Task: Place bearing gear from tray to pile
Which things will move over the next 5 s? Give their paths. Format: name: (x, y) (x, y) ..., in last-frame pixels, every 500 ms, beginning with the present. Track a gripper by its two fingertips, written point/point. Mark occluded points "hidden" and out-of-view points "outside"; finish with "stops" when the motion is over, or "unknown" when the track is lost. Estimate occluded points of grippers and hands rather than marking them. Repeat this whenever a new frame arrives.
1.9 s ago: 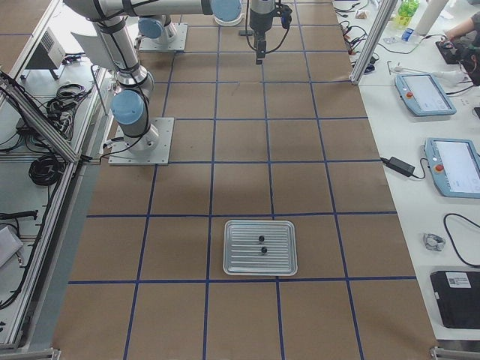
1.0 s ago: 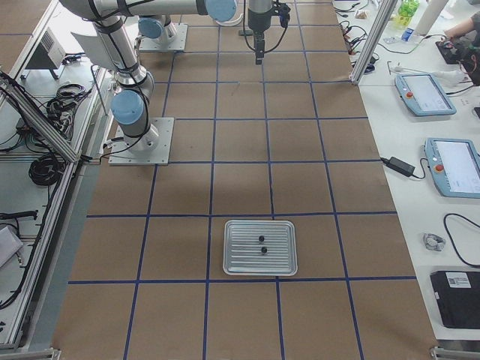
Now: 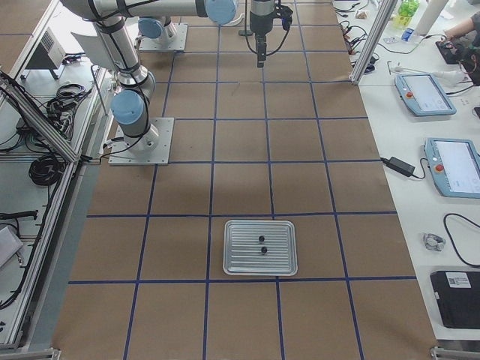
robot's right gripper: (258, 52)/(260, 67) (263, 74)/(264, 90) (264, 104)/(267, 122) (269, 137)/(274, 157) (266, 180)/(274, 201) (262, 210)/(273, 231) (256, 221)/(269, 241) (257, 228)/(268, 245) (258, 231)/(267, 245) (258, 233)/(265, 244) (260, 236)/(263, 242)

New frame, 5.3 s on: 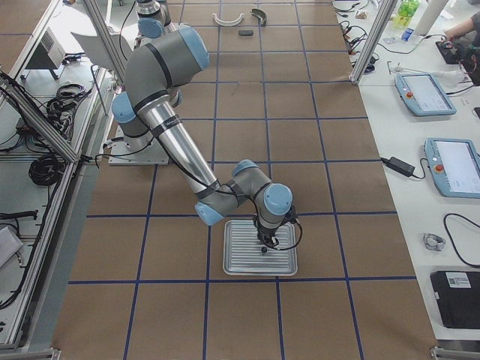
small black bearing gear: (261, 238) (265, 227) (267, 197) (268, 155) (268, 114) (261, 90) (255, 82) (251, 77) (247, 74) (247, 74) hidden
robot's left gripper: outside outside outside outside outside outside outside outside outside outside/(251, 2) (252, 15)/(251, 25)
robot's right gripper: (260, 236)/(263, 241) (263, 230)/(266, 235) (268, 193)/(270, 198) (270, 147)/(272, 152) (269, 112)/(270, 116) (259, 87)/(259, 90) (250, 75)/(249, 78) (247, 73)/(246, 76) (249, 68)/(247, 78) (257, 72)/(257, 84) (265, 87)/(268, 101)

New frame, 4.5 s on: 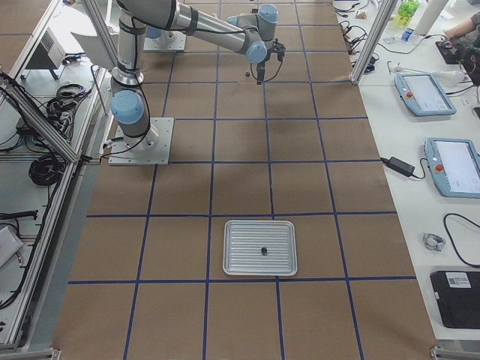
small black bearing gear: (247, 74) hidden hidden hidden (247, 74) (247, 74) (249, 72) (254, 65) (260, 37) (256, 23) (251, 19)
robot's left gripper: outside/(251, 2) (252, 16)/(251, 27) (252, 48)/(251, 59) (250, 62)/(249, 73) (248, 67)/(247, 78) (248, 70)/(248, 79) (249, 73)/(248, 76) (256, 62)/(256, 64) (260, 39)/(259, 41) (255, 24)/(255, 26) (251, 20)/(250, 22)
robot's right gripper: (257, 72)/(257, 84) (266, 88)/(268, 102) (271, 113)/(275, 129) (267, 145)/(273, 164) (261, 174)/(266, 194) (259, 195)/(263, 216) (264, 212)/(268, 234) (265, 224)/(269, 248) (266, 229)/(270, 253) (266, 235)/(269, 257) (265, 240)/(268, 258)

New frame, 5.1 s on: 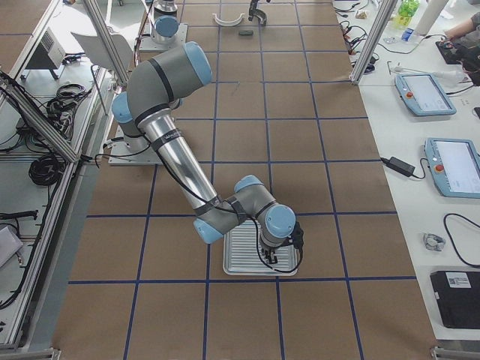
small black bearing gear: (264, 250) (264, 250) (264, 249) (265, 249) (273, 226) (282, 180) (276, 142) (270, 105) (264, 78) (257, 75) (251, 71)
robot's left gripper: (250, 20)/(249, 22) (250, 17)/(248, 23) (252, 12)/(251, 21) (257, 10)/(257, 21) outside/(259, 8) outside outside stops
robot's right gripper: (264, 241)/(267, 258) (264, 243)/(266, 257) (264, 246)/(265, 257) (264, 248)/(265, 254) (274, 225)/(275, 231) (284, 172)/(285, 177) (280, 129)/(280, 133) (273, 96)/(273, 100) (260, 72)/(260, 75) (248, 64)/(248, 67) (245, 65)/(246, 69)

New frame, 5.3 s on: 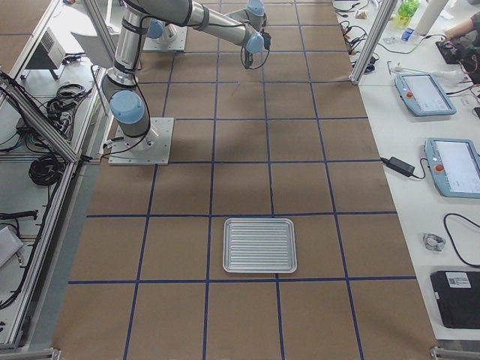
robot's left gripper: outside outside/(251, 1) (251, 25)/(250, 35) (248, 48)/(248, 58) (247, 56)/(246, 67) (246, 62)/(245, 72) (247, 65)/(246, 73) (247, 68)/(247, 71) (252, 60)/(252, 63) (252, 40)/(251, 43) (250, 25)/(249, 28)
robot's right gripper: (248, 63)/(249, 72) (263, 65)/(266, 79) (264, 68)/(267, 83) (251, 52)/(255, 67) (247, 48)/(251, 63) (247, 48)/(250, 62) (249, 48)/(253, 62) (254, 46)/(258, 60) stops

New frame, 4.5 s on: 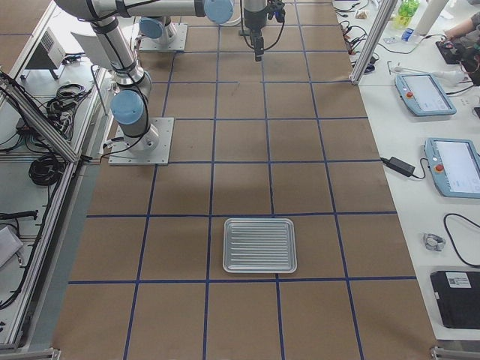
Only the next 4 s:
robot's left gripper: (252, 40)/(251, 42) (250, 25)/(249, 28) (245, 22)/(245, 24) (245, 21)/(245, 23) (246, 16)/(246, 23) (249, 12)/(248, 21) (257, 3)/(257, 13) outside/(260, 1) outside

